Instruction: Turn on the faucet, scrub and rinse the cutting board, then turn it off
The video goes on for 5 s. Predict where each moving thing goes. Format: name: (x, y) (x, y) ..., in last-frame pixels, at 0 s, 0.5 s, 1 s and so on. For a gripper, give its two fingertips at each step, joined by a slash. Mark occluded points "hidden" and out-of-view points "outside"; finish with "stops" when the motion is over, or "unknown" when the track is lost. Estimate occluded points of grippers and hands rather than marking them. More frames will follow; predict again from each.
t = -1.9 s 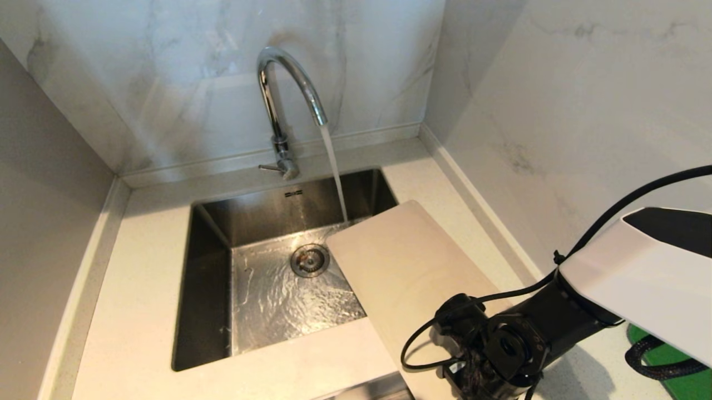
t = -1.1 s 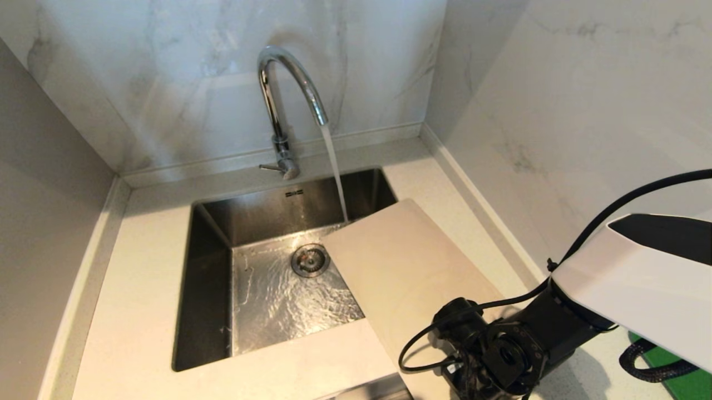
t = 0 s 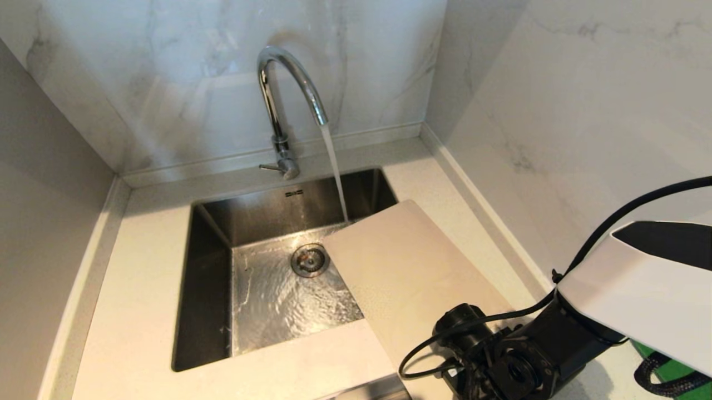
beige cutting board: (427, 310) (424, 312) (422, 313) (422, 313) (421, 318) (421, 321) (422, 323) (423, 325) (428, 329) (433, 334) (445, 337)
robot's right gripper: (451, 381)/outside (446, 387)/outside (447, 387)/outside (447, 387)/outside (459, 399)/outside outside (473, 397)/outside (477, 382)/(489, 395) (489, 369)/(500, 381) (501, 355)/(511, 365) (513, 339)/(520, 347)

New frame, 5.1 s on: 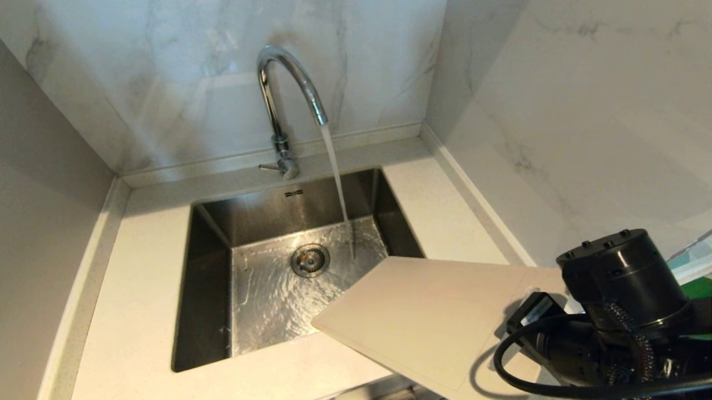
beige cutting board: (448, 338) (465, 322) (468, 301) (473, 298) (479, 301) (485, 295) (491, 286) (496, 275) (494, 261) stops
robot's right gripper: (516, 333)/(524, 341) (529, 312)/(536, 319) (537, 291)/(541, 297) (543, 285)/(547, 292) (546, 287)/(550, 294) (547, 272)/(552, 278) (543, 237)/(549, 243) (548, 240)/(554, 245) (535, 209)/(539, 212) (525, 189)/(528, 191) (527, 191)/(530, 193)

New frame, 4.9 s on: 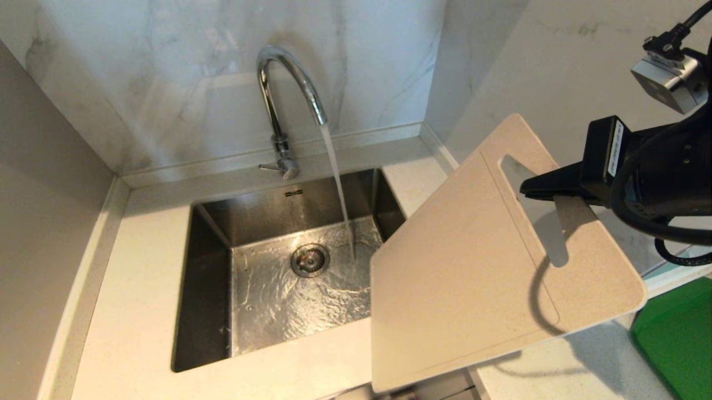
beige cutting board: (494, 267) (508, 249) (514, 215) (506, 207) (488, 193) (472, 183) (452, 176) (432, 168) (418, 164) (410, 159) (405, 158)
robot's right gripper: (526, 191)/(529, 193) (537, 169)/(540, 171) (548, 119)/(550, 123) (544, 113)/(546, 117) (534, 101)/(536, 106) (528, 103)/(530, 107) (508, 100)/(510, 104) (484, 100)/(486, 104) (470, 97)/(472, 101) (464, 96)/(465, 99) (459, 95)/(461, 98)

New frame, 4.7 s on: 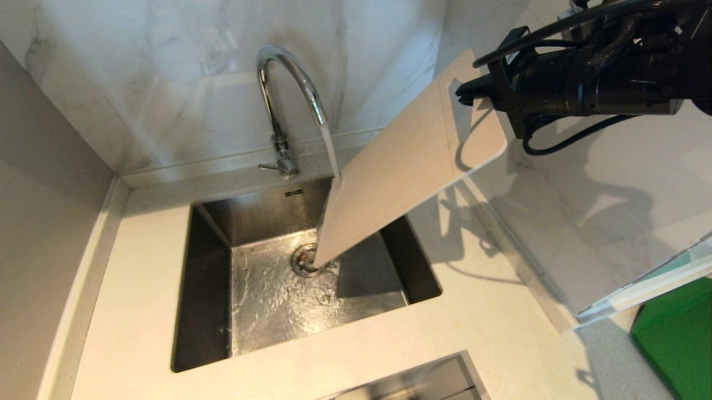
beige cutting board: (407, 159) (403, 158) (399, 159) (396, 160) (394, 161) (392, 168) (393, 183) (387, 193) (378, 188) (373, 182) (373, 185)
robot's right gripper: (462, 96)/(463, 99) (457, 97)/(458, 100) (451, 101)/(452, 104) (446, 101)/(447, 104) (444, 104)/(446, 107) (437, 106)/(438, 109) (434, 124)/(436, 127) (423, 132)/(425, 134) (409, 127)/(411, 130) (406, 119)/(408, 122) (403, 121)/(405, 123)

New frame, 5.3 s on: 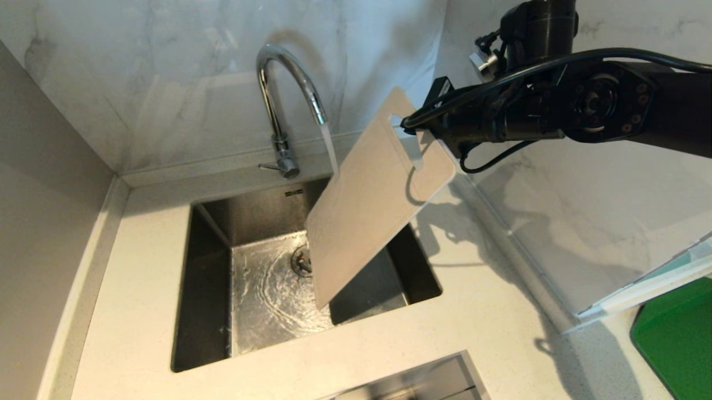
beige cutting board: (376, 193) (383, 184) (388, 176) (392, 168) (386, 173) (372, 176) (367, 180) (369, 184) (374, 181) (379, 179) (380, 178)
yellow and green sponge: hidden hidden hidden hidden (41, 236) (144, 215) (219, 194) (268, 167) (294, 159) (293, 171) (281, 186)
robot's left gripper: outside outside outside outside (29, 250)/(31, 250) (153, 214)/(154, 213) (223, 198)/(225, 197) (273, 170)/(274, 170) (296, 164)/(297, 162) (295, 180)/(296, 179) (284, 189)/(285, 188)
robot's right gripper: (405, 126)/(407, 129) (417, 112)/(419, 115) (429, 90)/(431, 94) (436, 83)/(438, 87) (426, 85)/(428, 88) (407, 81)/(409, 85) (404, 77)/(406, 82) (405, 80)/(407, 85) (409, 75)/(411, 80) stops

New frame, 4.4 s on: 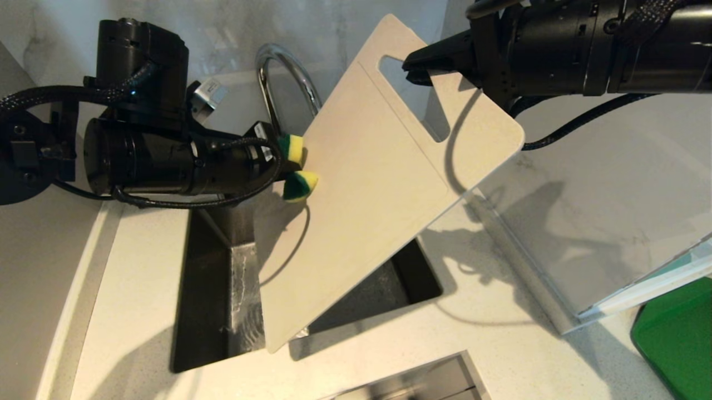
beige cutting board: (379, 179) (380, 178) (380, 178) (380, 177) (381, 176) (384, 176) (390, 177) stops
yellow and green sponge: (296, 168) (283, 183) (270, 198) (250, 217) (235, 206) (271, 181) (298, 190) (291, 211) (269, 231) (239, 248) (251, 232)
robot's left gripper: (295, 174)/(297, 173) (286, 189)/(287, 188) (268, 203)/(269, 202) (252, 222)/(253, 221) (232, 227)/(233, 226) (272, 174)/(273, 173) (303, 198)/(304, 196) (290, 218)/(291, 217) (266, 233)/(267, 232) (242, 259)/(243, 258) (219, 233)/(221, 231)
robot's right gripper: (410, 70)/(412, 75) (411, 69)/(413, 74) (411, 69)/(413, 74) (413, 64)/(415, 69) (414, 63)/(416, 69) (414, 64)/(416, 69) (415, 62)/(417, 68) (415, 61)/(417, 67) (415, 59)/(418, 65) (419, 53)/(421, 59) (419, 52)/(421, 59)

